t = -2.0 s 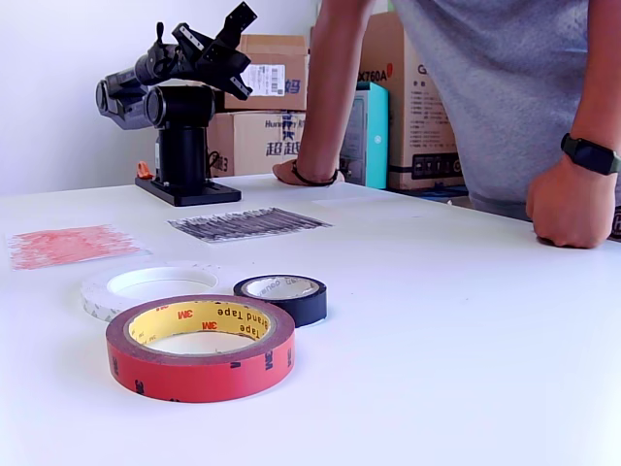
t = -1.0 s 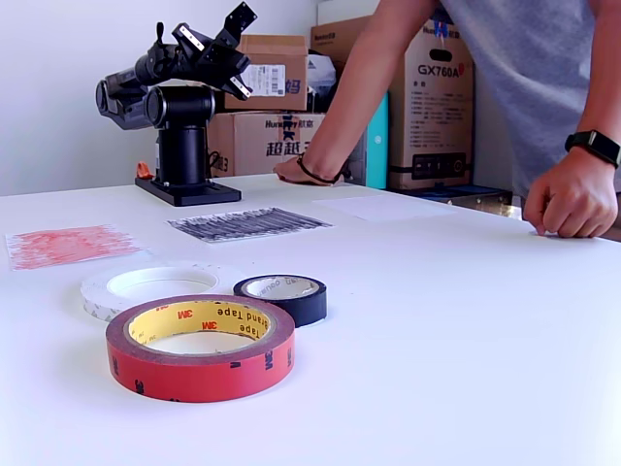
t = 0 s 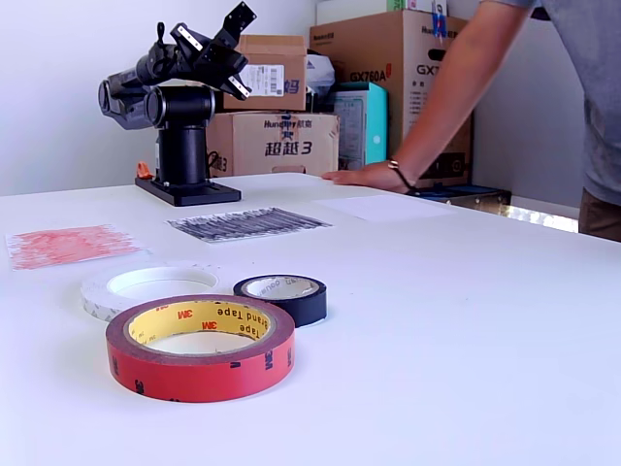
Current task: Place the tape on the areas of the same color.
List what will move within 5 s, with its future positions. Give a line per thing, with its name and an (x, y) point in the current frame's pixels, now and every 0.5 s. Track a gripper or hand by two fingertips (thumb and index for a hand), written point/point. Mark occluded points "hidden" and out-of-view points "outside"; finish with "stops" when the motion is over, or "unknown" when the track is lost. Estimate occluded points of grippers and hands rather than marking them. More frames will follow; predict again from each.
black robot gripper: (243, 98)/(246, 96) (245, 81)/(250, 78) (257, 34)/(262, 31) outside outside outside outside (289, 14)/(297, 13) (262, 91)/(271, 91) (237, 153)/(247, 153) (220, 194)/(241, 193)
hand with bracelet on the left: (335, 183)/(322, 177) (524, 221)/(513, 225) (479, 209)/(459, 210) (516, 217)/(500, 223) (529, 220)/(507, 227) (553, 224)/(529, 232) (552, 225)/(530, 234) (550, 227)/(526, 234) (547, 227)/(522, 233) stops

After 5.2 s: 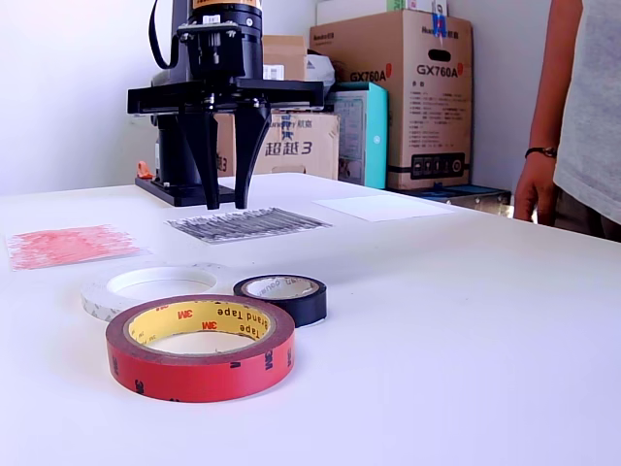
black robot gripper: (213, 209)/(241, 208) (205, 233)/(237, 231) (197, 256)/(233, 254) (193, 264)/(233, 262) (191, 268)/(234, 266) (189, 272)/(235, 270) (198, 268)/(244, 265) (207, 265)/(253, 261) (210, 268)/(256, 264) (210, 277)/(255, 271) (210, 285)/(254, 279)
hand with bracelet on the left: (545, 227)/(521, 234) (544, 227)/(519, 233) (543, 226)/(518, 232) (539, 225)/(514, 231) (536, 224)/(509, 230) (532, 223)/(505, 229) (533, 223)/(506, 229) stops

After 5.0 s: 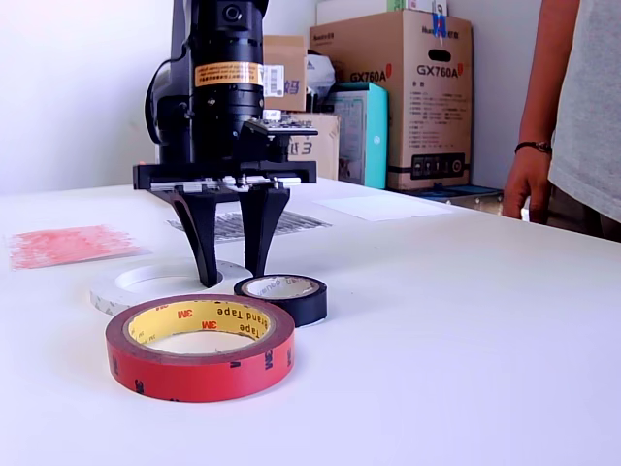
white tape roll: (171, 287) (173, 279) (273, 175) (377, 118) (410, 160) (392, 186) (387, 199) (386, 202) stops
black robot gripper: (210, 285)/(254, 279) (213, 276)/(250, 272) (302, 179)/(322, 176) (388, 123)/(396, 120) (409, 160)/(414, 158) (390, 186)/(395, 184) (387, 199)/(391, 197) (387, 202)/(390, 200) (394, 188)/(397, 185) (402, 170)/(407, 166) (422, 75)/(429, 70)
hand with bracelet on the left: (537, 224)/(510, 230) (542, 225)/(515, 231) (544, 226)/(518, 232) (549, 227)/(525, 233) (553, 224)/(535, 230) (560, 220)/(551, 227) (583, 230)/(575, 235) (605, 237)/(593, 241) outside outside outside

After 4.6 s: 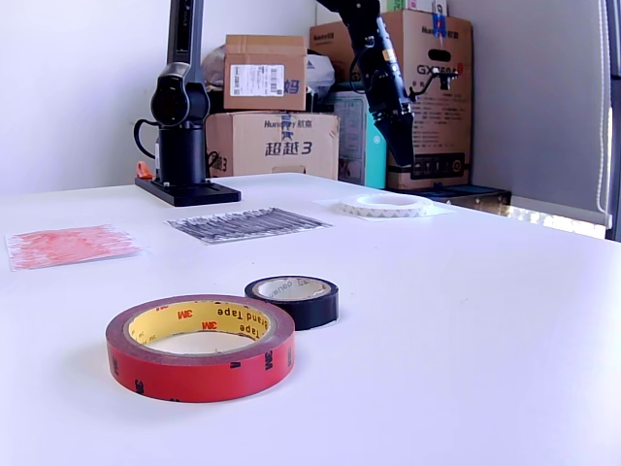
black tape roll: (292, 303) (292, 303) (292, 303) (292, 303) (292, 303) (292, 303) (292, 303) (292, 303) (304, 291) (323, 270) (343, 250)
black robot gripper: (404, 166)/(408, 162) (427, 53)/(434, 47) outside (220, 6)/(270, 6) (240, 53)/(293, 51) (236, 114)/(291, 112) (233, 175)/(290, 172) (218, 217)/(286, 214) (220, 235)/(295, 231) (239, 245)/(313, 242) (258, 256)/(332, 252)
hand with bracelet on the left: outside outside outside outside outside outside (600, 221)/(540, 262) (530, 248)/(430, 267) (474, 260)/(355, 263) (456, 251)/(351, 251) (439, 242)/(347, 238)

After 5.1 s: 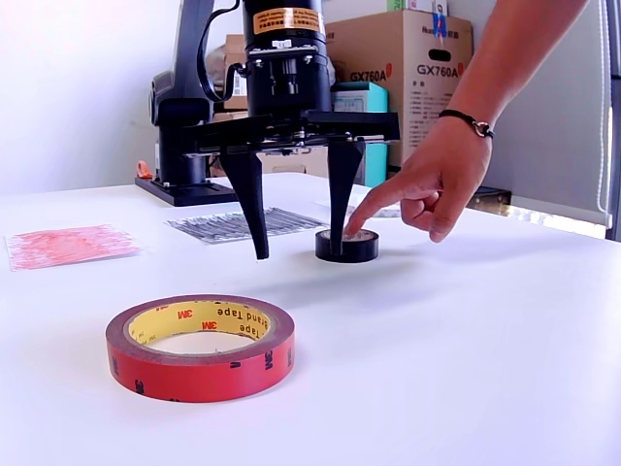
black tape roll: (346, 246) (353, 239) (353, 239) (353, 239) (353, 239) (368, 252) (380, 274) (387, 287) stops
black robot gripper: (262, 258)/(336, 254) (293, 249)/(362, 244) (306, 236)/(359, 232) (318, 224)/(356, 219) (323, 228)/(359, 223) (323, 236)/(357, 229) (340, 199)/(383, 193) (338, 157)/(393, 152) (297, 159)/(370, 153) (309, 231)/(381, 224) (321, 267)/(389, 260)
hand with bracelet on the left: (436, 240)/(346, 236) (619, 225)/(605, 232) (619, 233)/(607, 234) (619, 241)/(608, 237) (472, 234)/(374, 212) (484, 258)/(385, 246) (536, 263)/(444, 269) (568, 266)/(479, 282) outside outside outside

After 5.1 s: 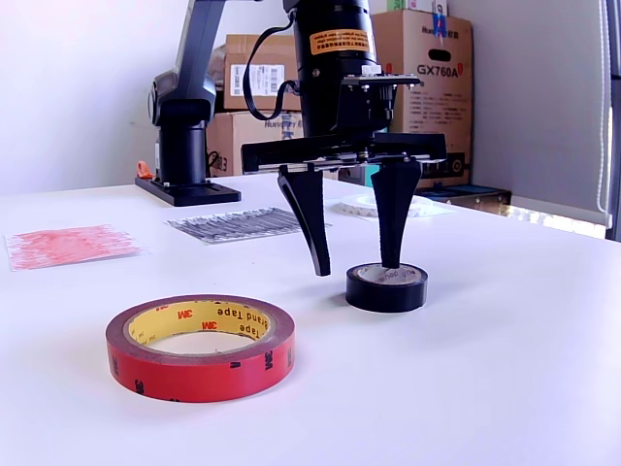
black tape roll: (387, 287) (387, 287) (372, 290) (365, 289) (376, 239) (408, 119) (339, 65) (278, 134) (254, 161) (249, 178) (249, 192)
black robot gripper: (323, 275)/(390, 267) (314, 285)/(381, 280) (315, 286)/(351, 283) (318, 302)/(350, 297) (337, 255)/(357, 252) (378, 132)/(392, 129) (317, 81)/(327, 77) (260, 145)/(269, 142) (236, 170)/(246, 168) (231, 185)/(242, 184) (230, 198)/(242, 197)

